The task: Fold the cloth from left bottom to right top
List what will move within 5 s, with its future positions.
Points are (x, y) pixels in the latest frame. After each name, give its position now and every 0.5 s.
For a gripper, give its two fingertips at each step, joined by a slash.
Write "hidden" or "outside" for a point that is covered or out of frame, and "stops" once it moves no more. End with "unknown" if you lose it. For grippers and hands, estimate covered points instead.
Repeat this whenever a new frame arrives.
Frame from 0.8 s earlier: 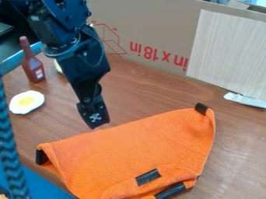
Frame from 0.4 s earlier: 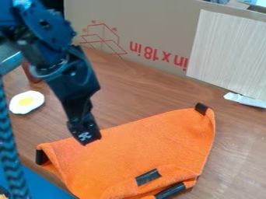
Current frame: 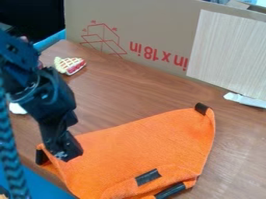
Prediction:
orange cloth with black tape: (133, 154) (133, 154) (133, 154) (133, 154) (133, 154) (134, 154) (131, 154) (135, 149) (143, 140) (151, 136) (169, 127)
black robot gripper: (75, 157)/(73, 123) (53, 168)/(55, 135) (36, 171)/(40, 136) (26, 168)/(28, 134) (40, 161)/(39, 131) (56, 144)/(56, 130) (55, 139)/(55, 131) (72, 115)/(71, 110) (104, 76)/(101, 74) (143, 73)/(138, 72) (182, 67)/(177, 69)

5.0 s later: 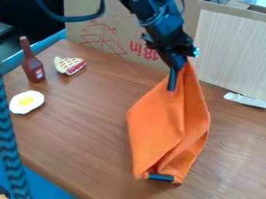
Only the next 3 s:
orange cloth with black tape: (169, 127) (169, 127) (168, 118) (164, 130) (161, 143) stops
black robot gripper: (182, 67)/(177, 69) (184, 66)/(173, 66) (161, 34)/(136, 30) (140, 37)/(117, 30) (118, 39)/(99, 30) (117, 42)/(97, 31) (117, 42)/(97, 31)

